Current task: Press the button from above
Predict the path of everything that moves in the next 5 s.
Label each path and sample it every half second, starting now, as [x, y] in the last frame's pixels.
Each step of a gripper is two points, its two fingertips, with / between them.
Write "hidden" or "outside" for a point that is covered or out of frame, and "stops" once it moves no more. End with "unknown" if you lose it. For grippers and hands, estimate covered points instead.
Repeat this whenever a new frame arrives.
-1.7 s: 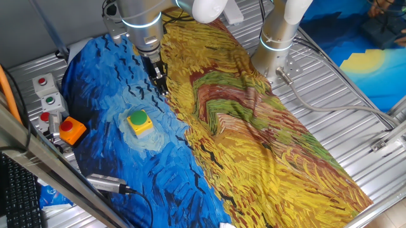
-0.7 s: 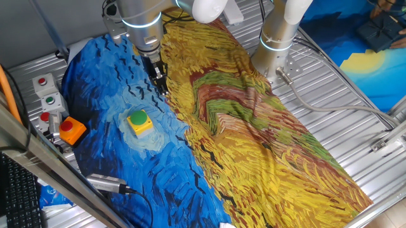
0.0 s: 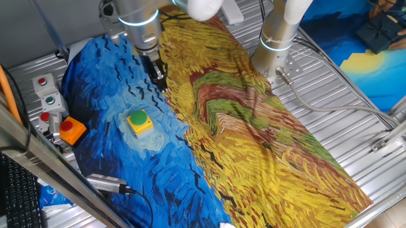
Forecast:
robot gripper: [166, 94]/[168, 93] [162, 88]/[165, 86] [159, 87]/[162, 85] [156, 88]/[159, 86] [153, 89]/[155, 87] [153, 88]/[156, 86] [155, 85]/[157, 83] [153, 85]/[155, 83] [155, 85]/[158, 83] [155, 87]/[158, 85] [151, 91]/[153, 89]

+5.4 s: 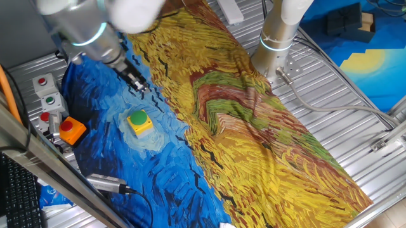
robot gripper: [147, 92]/[149, 91] [148, 91]/[150, 89] [158, 82]/[160, 80] [159, 83]/[162, 81] [160, 85]/[163, 83] [161, 87]/[164, 85] [162, 86]/[164, 84] [162, 86]/[165, 84] [159, 88]/[162, 86] [156, 91]/[158, 89] [156, 92]/[158, 90]

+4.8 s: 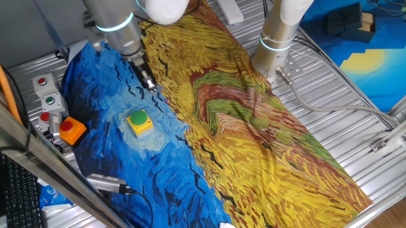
robot gripper: [154, 93]/[156, 91] [159, 91]/[162, 89] [161, 90]/[164, 88] [150, 91]/[153, 89] [146, 91]/[148, 90] stops

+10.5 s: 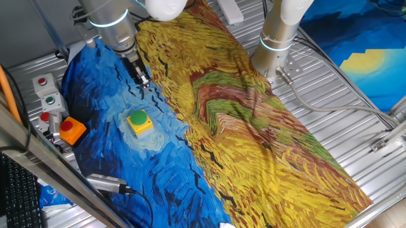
robot gripper: [147, 91]/[150, 89] [147, 91]/[150, 89] [141, 93]/[143, 91] [134, 98]/[137, 96] [134, 99]/[137, 98] [135, 105]/[138, 103] [134, 107]/[136, 105] [133, 109]/[136, 107] [133, 112]/[136, 110] [133, 114]/[135, 112] [132, 117]/[134, 115]

